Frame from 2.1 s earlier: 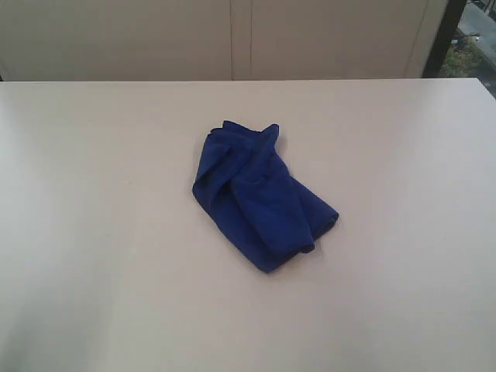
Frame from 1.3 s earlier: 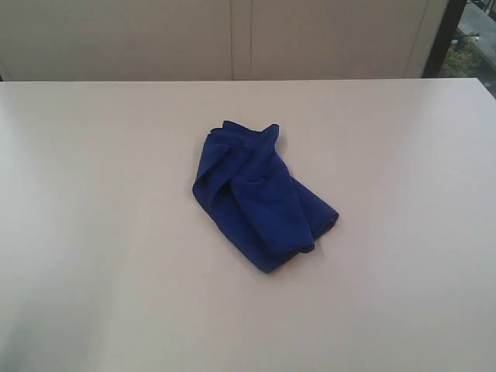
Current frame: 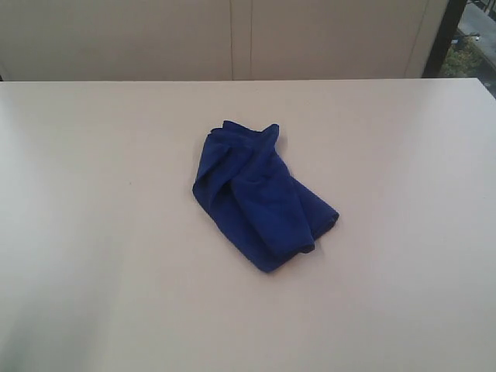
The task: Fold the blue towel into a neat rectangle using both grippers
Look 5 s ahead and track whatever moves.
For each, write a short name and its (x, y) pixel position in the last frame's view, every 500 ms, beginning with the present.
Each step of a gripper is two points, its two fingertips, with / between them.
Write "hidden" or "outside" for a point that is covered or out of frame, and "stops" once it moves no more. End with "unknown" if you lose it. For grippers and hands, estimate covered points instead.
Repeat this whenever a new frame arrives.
right gripper: outside (401, 153)/(398, 142) (294, 125)/(289, 117) (279, 136)/(273, 128) (264, 147)/(257, 138) (254, 155)/(248, 147) (253, 156)/(248, 151) (253, 156)/(248, 152) (255, 154)/(250, 150) (260, 152)/(255, 148) (259, 151)/(254, 147)

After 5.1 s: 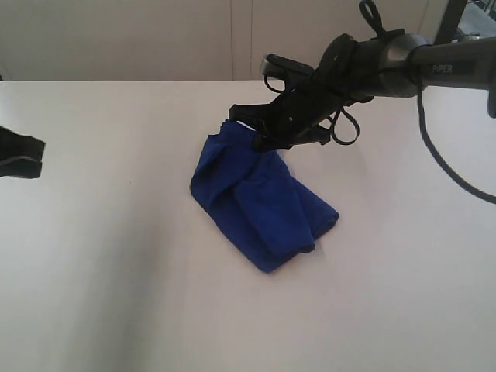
blue towel: (258, 195) (258, 195) (258, 195) (259, 194) (256, 190) (239, 172) (240, 199) (241, 226) (246, 250) (253, 271) (253, 249)
left gripper: (40, 175)/(43, 160) (161, 143)/(165, 133) (205, 145)/(210, 136) (217, 158)/(221, 150) (208, 145)/(211, 140) (174, 123)/(177, 119) outside outside outside (70, 157)/(74, 154) (73, 153)/(78, 150)
right gripper: (259, 151)/(254, 147) (260, 150)/(256, 146) (260, 148)/(256, 144) (260, 148)/(256, 144) (266, 142)/(261, 138) (294, 109)/(289, 105) outside outside outside (434, 157)/(429, 154) (431, 147)/(425, 144)

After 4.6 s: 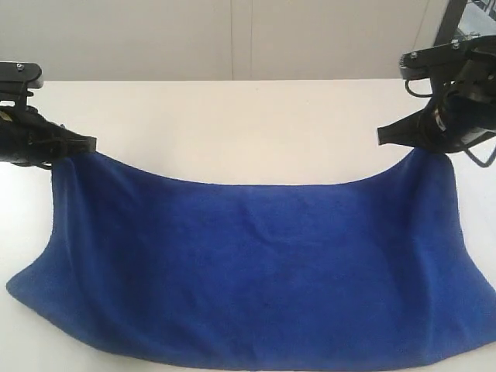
blue towel: (253, 266) (254, 245) (254, 225) (253, 217) stops
left gripper: (68, 158)/(73, 155) (74, 152)/(79, 149) (79, 146)/(84, 143) (80, 148)/(85, 145) (75, 151)/(83, 147) (59, 147)/(74, 143) (51, 169)/(63, 162) (41, 204)/(48, 195) (22, 225)/(30, 214) (12, 235)/(20, 224) (18, 247)/(26, 237)
right gripper: (432, 153)/(427, 150) (430, 145)/(425, 142) (427, 140)/(421, 137) (422, 142)/(416, 139) (432, 143)/(420, 140) (443, 146)/(428, 143) (437, 172)/(430, 169) (443, 222)/(435, 219) (450, 257)/(442, 252) (457, 263)/(450, 259) (460, 263)/(453, 260)

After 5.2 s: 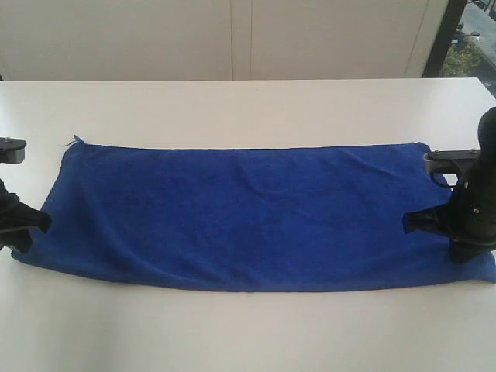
left gripper: (23, 252)/(30, 243) (33, 256)/(38, 251) (36, 232)/(40, 227) (33, 216)/(38, 212) (45, 219)/(50, 214) (61, 227)/(66, 222) (48, 248)/(53, 243) (43, 251)/(49, 246) (99, 198)/(120, 186) (10, 253)/(40, 249) (19, 274)/(39, 272)

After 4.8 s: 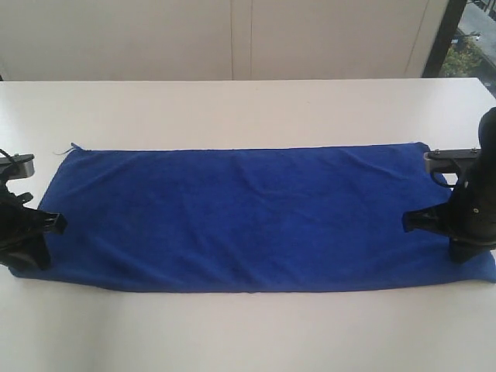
blue towel: (250, 220) (247, 223) (247, 223) (247, 223) (247, 223) (247, 223) (247, 223) (247, 223) (259, 221) (263, 220) (265, 219)
left gripper: (19, 270)/(46, 268) (19, 279)/(28, 277) (12, 224)/(29, 224) (7, 213)/(25, 213) (4, 231)/(17, 231) (1, 249)/(9, 249) (0, 263)/(11, 265) (9, 282)/(19, 281) (52, 243)/(57, 237) (83, 208)/(97, 195) (101, 190)/(122, 173)
right gripper: (460, 263)/(453, 259) (459, 262)/(452, 258) (462, 234)/(455, 229) (457, 219)/(449, 214) (446, 213)/(438, 208) (435, 207)/(428, 203) (430, 209)/(423, 205) stops

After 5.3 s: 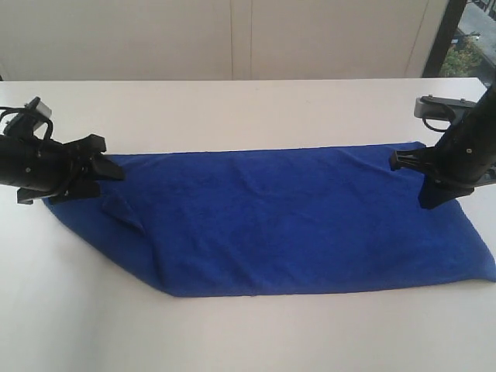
blue towel: (265, 219) (265, 219) (265, 219) (265, 219) (263, 220) (259, 221) (251, 223) (248, 223) stops
left gripper: (100, 195)/(124, 177) (103, 196)/(127, 183) (114, 195)/(122, 189) (122, 194)/(126, 187) (101, 203)/(106, 197) (66, 231)/(72, 225) (43, 256)/(49, 249) (29, 265)/(36, 258) (30, 260)/(39, 251) (33, 250)/(42, 240) (33, 247)/(42, 237)
right gripper: (427, 209)/(420, 205) (427, 208)/(420, 203) (427, 208)/(420, 203) (427, 208)/(420, 203) (427, 208)/(420, 203) (427, 208)/(420, 203) (427, 208)/(420, 203) (427, 208)/(420, 203) (426, 200)/(419, 195) (413, 165)/(407, 161) (412, 163)/(406, 159)

